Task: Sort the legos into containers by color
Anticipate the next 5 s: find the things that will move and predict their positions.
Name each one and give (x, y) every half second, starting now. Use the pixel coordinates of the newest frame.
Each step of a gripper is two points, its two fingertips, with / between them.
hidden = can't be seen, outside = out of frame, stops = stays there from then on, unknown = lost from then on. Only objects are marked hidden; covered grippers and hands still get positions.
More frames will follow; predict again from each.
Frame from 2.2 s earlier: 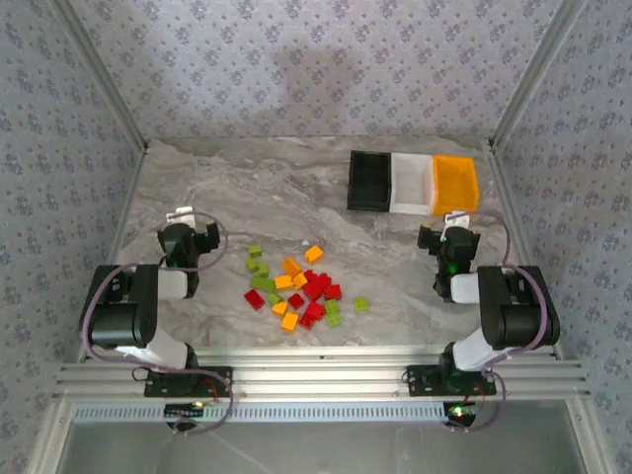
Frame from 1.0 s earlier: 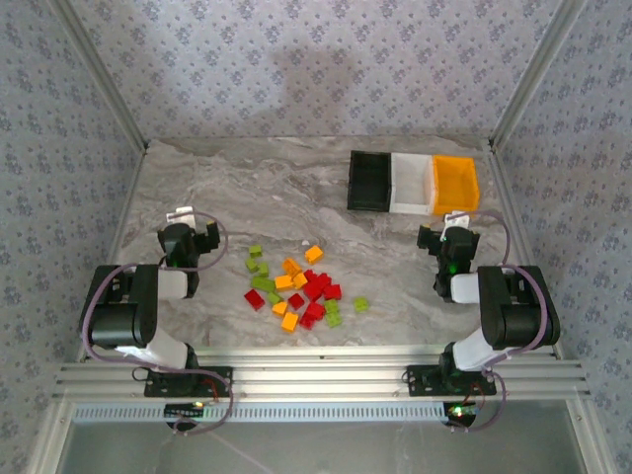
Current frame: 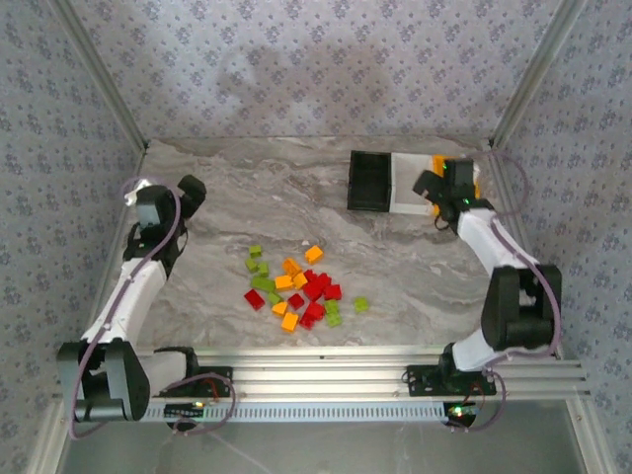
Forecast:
black bin: (369, 181) (362, 182) (355, 183) (312, 202) (285, 215) stops
white bin: (412, 184) (405, 187) (398, 190) (355, 204) (329, 214) stops
orange bin: (455, 185) (448, 190) (441, 196) (400, 206) (375, 213) stops
robot's left gripper: (173, 209)/(193, 183) (217, 225)/(239, 205) (213, 236)/(237, 216) (203, 248)/(227, 228) (199, 255)/(224, 234) (200, 255)/(225, 235) (209, 254)/(236, 235) (213, 263)/(240, 244) (213, 264)/(240, 245) (217, 265)/(243, 247) (217, 276)/(243, 257)
robot's right gripper: (426, 183)/(455, 200) (383, 176)/(405, 182) (373, 189)/(379, 191) (316, 215)/(323, 215) (304, 220)/(311, 221) (297, 226)/(313, 226) (326, 242)/(352, 242) (350, 308)/(375, 302) (355, 312)/(367, 309) (366, 260)/(376, 260) (360, 208)/(382, 212)

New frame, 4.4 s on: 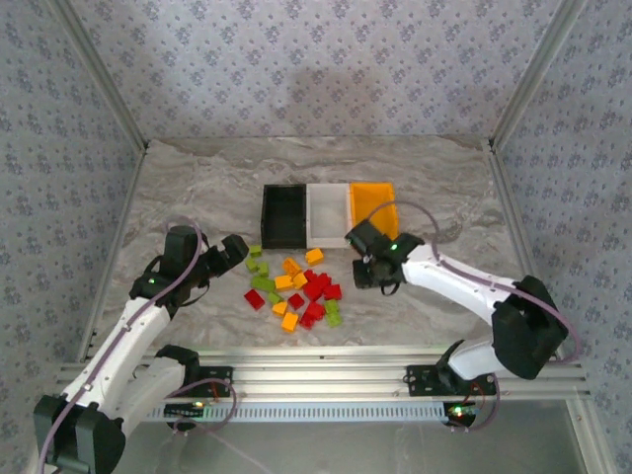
green lego brick: (251, 265) hidden hidden hidden hidden hidden hidden (375, 216) stops
robot's left gripper: (216, 265)/(242, 246) (216, 275)/(242, 255) (231, 280)/(255, 269) (241, 263)/(256, 257) (243, 264)/(249, 261) (288, 227)/(293, 226) (363, 201)/(368, 201) (354, 199)/(378, 197) (283, 232)/(315, 230) (245, 256)/(279, 251) (242, 258)/(275, 252)
robot's right gripper: (363, 279)/(373, 278) (363, 210)/(381, 213) (360, 205)/(384, 210) (362, 209)/(386, 214) (364, 209)/(388, 214) (375, 230)/(398, 237) (388, 251)/(412, 259) (382, 250)/(407, 258) (334, 287)/(360, 283) (325, 291)/(351, 286) (333, 285)/(354, 283)

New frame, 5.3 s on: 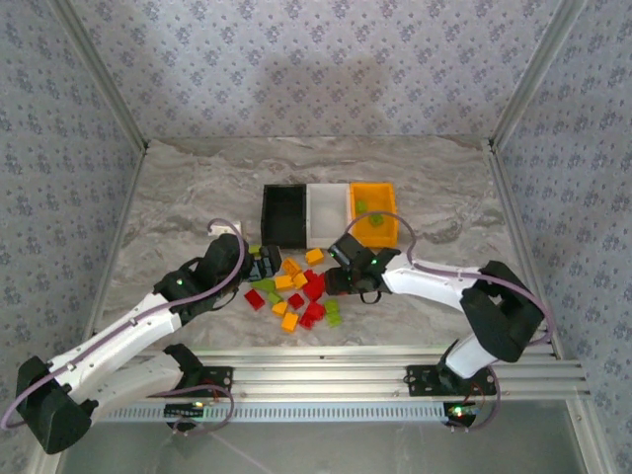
red lego brick: (340, 289) hidden hidden hidden (332, 230) hidden (332, 229) stops
red lego brick: (254, 299) (254, 299) (254, 299) (254, 299) (254, 299) hidden hidden hidden hidden hidden (338, 210)
robot's left gripper: (239, 258)/(273, 252) (235, 261)/(269, 253) (232, 263)/(266, 255) (223, 271)/(257, 260) (229, 280)/(260, 273) (240, 306)/(265, 300) (235, 304)/(256, 298) (237, 302)/(247, 299) (281, 242)/(291, 241) (328, 208)/(338, 207) (317, 207)/(345, 206)
robot's right gripper: (332, 284)/(355, 282) (331, 289)/(354, 285) (336, 283)/(350, 280) (320, 220)/(333, 219) (317, 214)/(342, 214) (330, 230)/(355, 230) (333, 233)/(358, 234) (336, 234)/(362, 235) (352, 243)/(377, 246) (365, 254)/(391, 259) (357, 256)/(383, 260)

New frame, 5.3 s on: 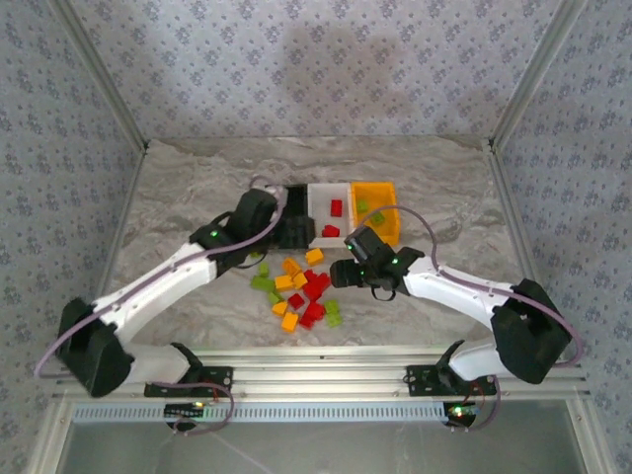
green lego brick: (263, 269) hidden hidden hidden hidden (383, 227) (382, 228) (379, 230) (377, 231) (377, 231) hidden
robot's left gripper: (278, 228)/(310, 226) (237, 260)/(257, 252) (253, 264)/(273, 260) (260, 269)/(267, 269) (326, 223)/(333, 223) (377, 203)/(389, 205) (346, 206)/(378, 210) (257, 250)/(292, 249) (232, 257)/(268, 252) (228, 260)/(264, 254) (231, 272)/(266, 267)
robot's right gripper: (337, 275)/(363, 273) (335, 270)/(360, 268) (339, 265)/(365, 264) (347, 259)/(373, 259) (374, 266)/(400, 271) (385, 276)/(412, 283) (360, 288)/(386, 288) (327, 322)/(350, 310) (332, 320)/(344, 313) (353, 278)/(363, 275) (367, 210)/(378, 211)

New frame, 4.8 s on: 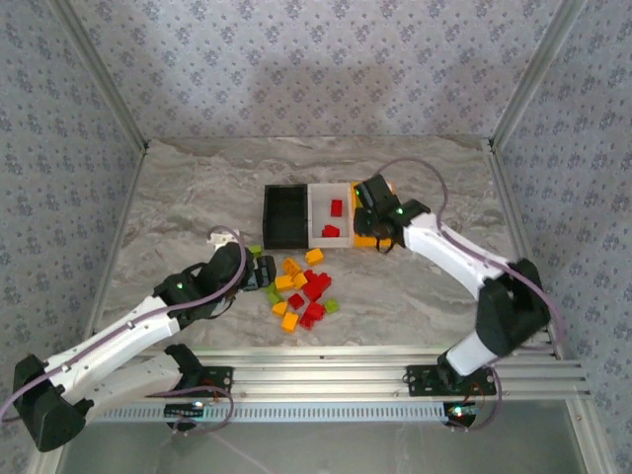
orange lego brick: (283, 282) (283, 282) (283, 282) hidden hidden hidden hidden (295, 207) stops
orange lego brick: (314, 257) (314, 257) (314, 257) (314, 257) (314, 257) (314, 257) (314, 257) (314, 257) hidden hidden (333, 261)
robot's left gripper: (230, 267)/(267, 262) (230, 278)/(265, 273) (253, 286)/(283, 287) (272, 281)/(294, 284) (274, 277)/(287, 278) (271, 219)/(283, 217) (273, 201)/(299, 197) (261, 239)/(295, 236) (240, 264)/(272, 258) stops
robot's right gripper: (362, 223)/(373, 223) (363, 204)/(386, 208) (355, 217)/(380, 221) (362, 228)/(386, 232) (363, 226)/(388, 230) (366, 234)/(390, 238) (347, 254)/(372, 255) (320, 269)/(346, 267) (307, 256)/(333, 258) (330, 261)/(355, 266) (328, 255)/(353, 257)

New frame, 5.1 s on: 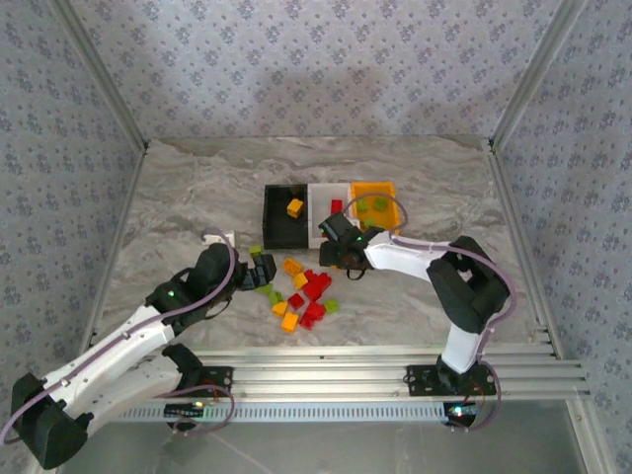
orange lego brick: (333, 261) hidden hidden hidden (283, 228) stops
orange lego brick: (292, 267) (292, 267) (292, 267) (292, 267) (292, 267) hidden hidden (283, 263) hidden hidden (286, 227)
orange lego brick: (299, 280) (299, 280) (299, 280) (299, 280) (299, 280) hidden (294, 287) (291, 292) stops
robot's left gripper: (236, 267)/(269, 261) (233, 267)/(266, 260) (227, 274)/(260, 266) (233, 278)/(265, 272) (265, 276)/(294, 276) (278, 268)/(303, 269) (255, 279)/(276, 278) (265, 265)/(293, 265) (274, 268)/(286, 268) (278, 220)/(290, 219) (273, 201)/(300, 198)
robot's right gripper: (328, 257)/(351, 259) (332, 255)/(342, 255) (284, 220)/(294, 219) (271, 207)/(294, 204) (321, 213)/(345, 214) (348, 232)/(372, 235) (353, 233)/(377, 237) (355, 232)/(379, 236) (361, 229)/(385, 234) (364, 234)/(388, 240) (366, 240)/(391, 245)

